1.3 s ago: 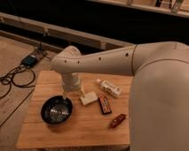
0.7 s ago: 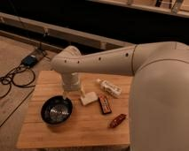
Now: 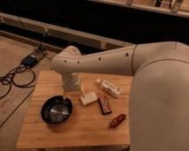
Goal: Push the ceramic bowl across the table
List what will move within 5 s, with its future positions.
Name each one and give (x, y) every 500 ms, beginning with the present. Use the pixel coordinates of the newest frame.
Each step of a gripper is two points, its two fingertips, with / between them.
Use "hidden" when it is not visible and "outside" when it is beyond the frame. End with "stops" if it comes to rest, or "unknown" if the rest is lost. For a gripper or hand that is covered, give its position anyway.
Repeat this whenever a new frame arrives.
black ceramic bowl: (57, 110) (57, 110) (57, 110) (57, 110) (57, 110) (57, 110) (57, 110) (59, 110) (65, 110) (72, 110) (77, 111)
robot's right gripper: (66, 99)/(85, 97) (66, 99)/(85, 97) (66, 99)/(85, 97) (61, 103)/(79, 99) (60, 107)/(77, 104) (65, 109)/(81, 107) (68, 110)/(84, 108) (73, 111)/(88, 110) (79, 111)/(94, 111) (85, 112)/(101, 114) (92, 115)/(108, 118)

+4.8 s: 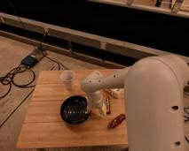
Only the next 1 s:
black ceramic bowl: (76, 110) (80, 113) (83, 115)
robot's right gripper: (89, 114)/(105, 116) (94, 118)/(111, 121) (98, 122)/(115, 126)

